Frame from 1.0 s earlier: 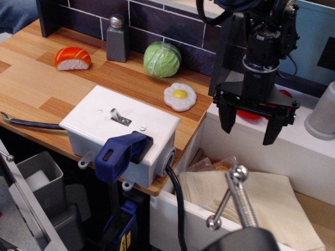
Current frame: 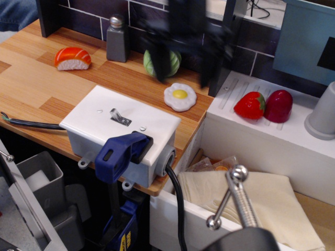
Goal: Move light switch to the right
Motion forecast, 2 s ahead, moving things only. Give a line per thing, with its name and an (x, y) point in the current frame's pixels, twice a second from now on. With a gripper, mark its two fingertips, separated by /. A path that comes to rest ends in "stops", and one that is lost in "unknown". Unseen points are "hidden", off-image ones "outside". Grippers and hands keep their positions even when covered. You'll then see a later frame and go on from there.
black robot gripper: (162, 82)/(204, 87) (99, 96)/(136, 109) (86, 100)/(121, 115) (91, 114)/(125, 128) (96, 120)/(129, 133)

